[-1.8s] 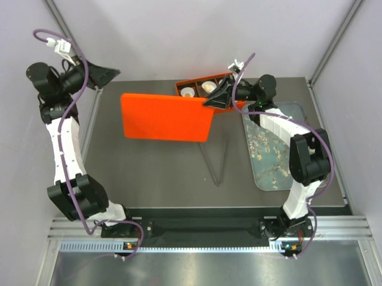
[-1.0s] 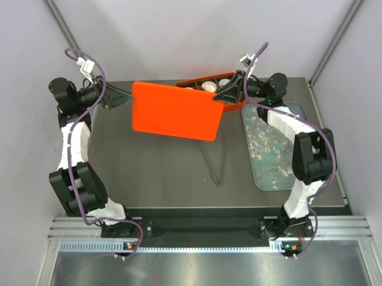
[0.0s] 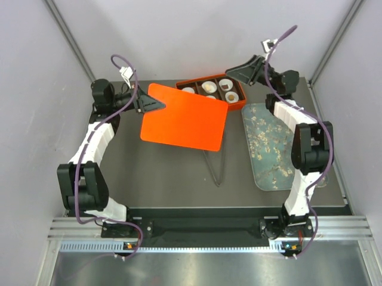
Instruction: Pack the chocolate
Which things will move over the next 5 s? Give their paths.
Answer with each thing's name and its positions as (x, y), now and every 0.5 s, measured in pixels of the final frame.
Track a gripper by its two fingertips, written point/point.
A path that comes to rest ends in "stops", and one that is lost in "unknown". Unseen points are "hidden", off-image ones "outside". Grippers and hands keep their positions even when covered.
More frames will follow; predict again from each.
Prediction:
orange box lid: (184, 117) (185, 97) (189, 77) (199, 82) (202, 83) (208, 77) (209, 73) (208, 77) (208, 81) stops
robot's left gripper: (164, 104)/(165, 104) (159, 85)/(159, 84) (161, 72)/(160, 71) (174, 77)/(173, 76) (176, 83)/(176, 81) (175, 87)/(175, 79) (166, 98)/(169, 90) (165, 97)/(168, 90) (170, 100)/(172, 94) (173, 97)/(175, 91) (175, 98)/(177, 92)
robot's right gripper: (227, 72)/(226, 71) (237, 65)/(245, 72) (231, 80)/(237, 91) (228, 86)/(229, 91) (237, 87)/(237, 89) (240, 82)/(239, 83) (241, 71)/(241, 72) (236, 78)/(236, 79) (233, 82)/(233, 83) stops

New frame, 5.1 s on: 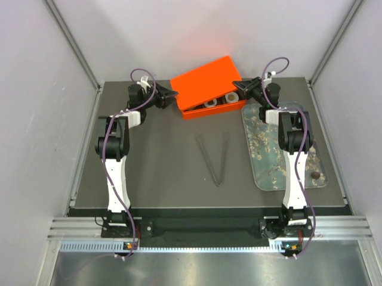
orange box lid: (207, 83) (207, 88) (207, 87) (207, 87) (208, 87) (208, 88) stops
robot's left gripper: (175, 98)/(177, 92) (175, 98)/(177, 93) (176, 98)/(178, 93) (175, 100)/(176, 96) (175, 97)/(175, 97) (180, 98)/(180, 98) stops
robot's right gripper: (232, 83)/(232, 84) (233, 88)/(233, 89) (233, 87)/(233, 88) (234, 87)/(234, 88) (235, 87)/(235, 88) (236, 88)/(236, 89) (238, 86)/(238, 91) (247, 88)/(249, 93) (250, 87)/(254, 94) (248, 79)/(253, 84) (241, 92)/(247, 97)

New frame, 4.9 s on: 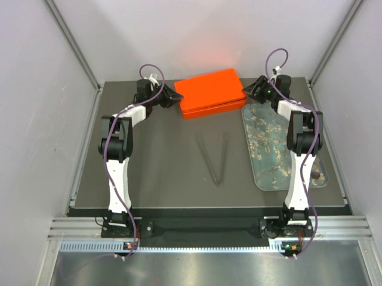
robot's left gripper: (180, 99)/(182, 96) (180, 99)/(182, 97) (183, 101)/(185, 98) (179, 98)/(182, 95) (174, 102)/(178, 99) (177, 102)/(179, 100) (179, 105)/(180, 103) (178, 106)/(180, 105) (178, 107)/(180, 105) stops
robot's right gripper: (242, 90)/(248, 95) (237, 94)/(242, 98) (236, 94)/(242, 98) (236, 92)/(242, 97) (236, 92)/(242, 97) (236, 92)/(242, 97) (237, 92)/(243, 97) (239, 96)/(243, 99) stops

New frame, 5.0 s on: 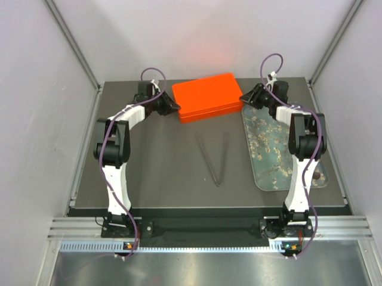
robot's left gripper: (177, 110)/(180, 108) (174, 107)/(179, 102) (175, 111)/(178, 108) (179, 114)/(183, 110) (170, 104)/(175, 99) (162, 82)/(169, 79) (167, 91)/(173, 88) stops
robot's right gripper: (239, 99)/(243, 101) (237, 101)/(242, 104) (236, 99)/(240, 102) (234, 93)/(240, 97) (238, 88)/(245, 95) (218, 98)/(225, 106) (212, 105)/(219, 113) (211, 103)/(216, 110) (212, 104)/(215, 108) stops

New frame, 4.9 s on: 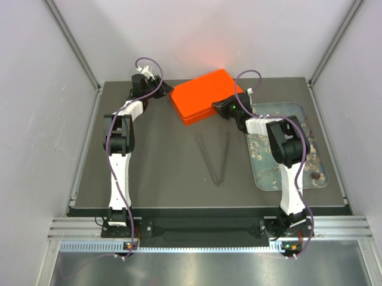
robot's left gripper: (170, 90)/(173, 89) (170, 90)/(173, 89) (169, 90)/(173, 88) (167, 90)/(171, 87) (169, 88)/(172, 84) (182, 103)/(186, 100) (187, 111)/(191, 109) (184, 106)/(189, 104) (178, 103)/(183, 101) (176, 94)/(180, 91) (176, 91)/(180, 89)
robot's right gripper: (212, 105)/(214, 108) (213, 106)/(214, 108) (212, 106)/(214, 108) (212, 106)/(213, 108) (210, 106)/(212, 108) (210, 106)/(212, 108) (210, 107)/(212, 109) (210, 106)/(212, 109) (211, 108)/(216, 113) (219, 107)/(220, 108) (220, 90)/(220, 90)

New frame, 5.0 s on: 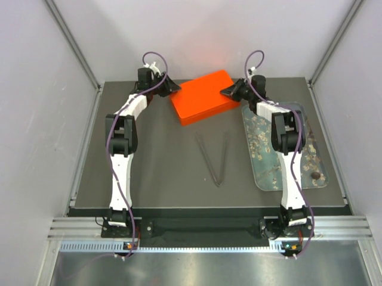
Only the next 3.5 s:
robot's left gripper: (176, 91)/(180, 89) (176, 90)/(180, 88) (177, 90)/(180, 87) (177, 89)/(180, 86) (171, 84)/(176, 81) (169, 100)/(183, 98) (164, 134)/(177, 136) (158, 138)/(172, 141)
robot's right gripper: (221, 92)/(221, 92) (224, 92)/(224, 92) (211, 74)/(211, 74) (210, 80)/(210, 80) (215, 63)/(225, 68) (236, 88)/(255, 91) (249, 134)/(269, 135) (251, 140)/(270, 140)

